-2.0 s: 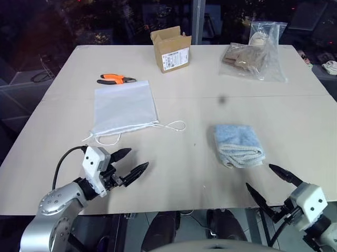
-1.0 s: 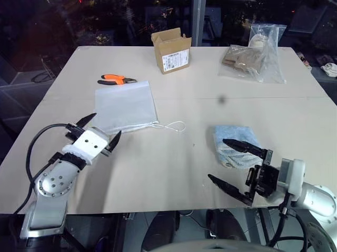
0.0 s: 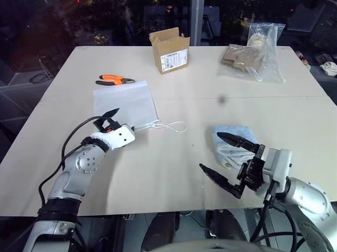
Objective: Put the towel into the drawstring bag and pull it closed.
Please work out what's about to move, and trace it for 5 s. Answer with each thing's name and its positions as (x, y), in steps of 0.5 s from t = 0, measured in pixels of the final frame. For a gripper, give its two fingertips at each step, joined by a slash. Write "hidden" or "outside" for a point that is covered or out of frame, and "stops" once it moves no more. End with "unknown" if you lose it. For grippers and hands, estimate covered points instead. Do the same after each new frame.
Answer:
white drawstring bag: (125, 108) (124, 107) (124, 105) (139, 115) (153, 124) (165, 128) (164, 127) (180, 108) (179, 107) (183, 104) (183, 104)
folded blue towel: (238, 146) (238, 146) (238, 146) (236, 145) (234, 144) (230, 143) (209, 141) (194, 144) (192, 145) (204, 162) (205, 162)
left gripper: (120, 108)/(134, 127) (116, 110)/(131, 129) (116, 101)/(130, 123) (144, 113)/(152, 127) (172, 125)/(175, 131) (191, 127)/(190, 128) (190, 124)/(189, 125) (195, 124)/(194, 125) (173, 113)/(171, 115) (177, 110)/(183, 124) (180, 113)/(185, 127)
right gripper: (216, 133)/(199, 164) (218, 135)/(200, 165) (223, 138)/(204, 164) (228, 139)/(216, 157) (232, 140)/(228, 149) (233, 140)/(234, 143) (211, 137)/(213, 140) (199, 141)/(200, 143) (199, 143)/(200, 145) (210, 156)/(211, 159) (211, 157)/(212, 160)

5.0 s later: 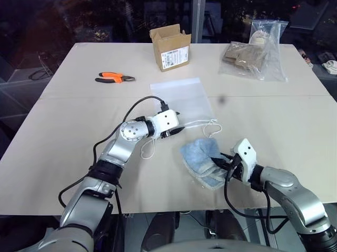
white drawstring bag: (183, 104) (181, 106) (186, 112) (193, 108) (191, 103) (191, 100) (192, 98) (185, 96) (177, 94) (176, 93) (176, 92)
folded blue towel: (205, 162) (198, 157) (187, 140) (192, 138) (193, 133) (192, 130) (192, 127) (187, 125) (181, 123) stops
left gripper: (180, 113)/(185, 127) (188, 118)/(188, 123) (193, 120)/(192, 122) (188, 125)/(187, 126) (181, 126)/(180, 128) (189, 125)/(188, 126) (196, 123)/(196, 124) (190, 120)/(189, 121) (182, 116)/(181, 118) (180, 111)/(179, 113) (179, 105)/(178, 106)
right gripper: (211, 157)/(212, 160) (203, 151)/(205, 153) (192, 134)/(193, 136) (196, 133)/(197, 135) (199, 127)/(199, 129) (199, 125)/(198, 127) (198, 123)/(197, 125) (199, 128)/(197, 130) (198, 131)/(193, 133) (198, 128)/(192, 132) (194, 127)/(192, 130)

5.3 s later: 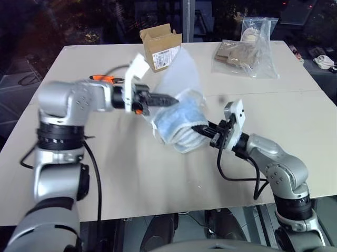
white drawstring bag: (176, 91) (184, 97) (187, 98) (187, 103) (202, 120) (193, 112) (187, 103) (191, 91) (192, 96) (180, 92) (180, 97)
folded blue towel: (182, 124) (198, 139) (212, 146) (209, 138) (215, 144) (211, 140) (206, 135) (201, 123) (203, 125) (191, 118) (187, 116)
left gripper: (179, 101)/(178, 102) (185, 106)/(184, 107) (182, 94)/(181, 96) (188, 118)/(188, 119) (205, 119)/(204, 120) (207, 127)/(206, 129) (213, 135)/(212, 136) (205, 135)/(205, 137) (203, 124)/(202, 125) (202, 129)/(201, 130) (200, 125)/(199, 127)
right gripper: (192, 127)/(192, 129) (207, 141)/(208, 143) (222, 150)/(223, 152) (221, 142)/(221, 145) (225, 149)/(225, 151) (220, 141)/(220, 144) (212, 132)/(211, 134) (208, 124)/(206, 127) (221, 126)/(204, 130) (205, 120)/(197, 125) (202, 120)/(194, 127)

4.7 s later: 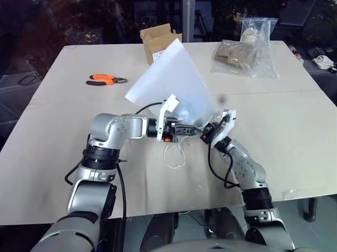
white drawstring bag: (175, 90) (184, 101) (192, 113) (196, 117) (195, 117) (193, 117) (191, 118) (191, 119) (192, 119) (190, 105) (188, 84)
folded blue towel: (187, 114) (188, 117) (188, 120) (189, 121) (189, 121) (188, 121) (186, 122) (188, 122) (188, 122) (188, 112) (188, 95)
left gripper: (202, 131)/(201, 132) (199, 121)/(198, 123) (197, 111)/(196, 113) (196, 108)/(195, 110) (193, 109)/(192, 111) (190, 112)/(189, 113) (169, 128)/(172, 133) (163, 139)/(170, 146) (170, 136)/(177, 146) (146, 107)/(151, 115) (101, 61)/(104, 65)
right gripper: (199, 118)/(194, 123) (204, 122)/(194, 129) (209, 126)/(195, 135) (219, 125)/(204, 135) (234, 130)/(224, 136) (236, 130)/(233, 133) (233, 116)/(233, 119) (234, 112)/(234, 114) (235, 111)/(234, 113) (259, 86)/(258, 88) (299, 44)/(298, 46)

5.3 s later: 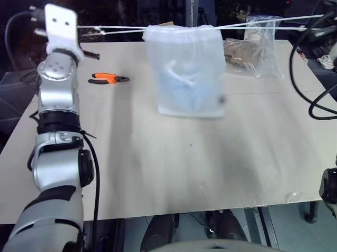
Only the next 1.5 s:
white drawstring bag: (187, 70) (193, 91) (194, 119) (194, 141)
folded blue towel: (189, 85) (193, 97) (195, 118) (195, 134)
left gripper: (74, 34)/(76, 35) (94, 69)/(98, 72) (130, 105)/(135, 111) (148, 137)/(158, 150)
right gripper: (322, 18)/(321, 21) outside outside (243, 157)/(230, 177)

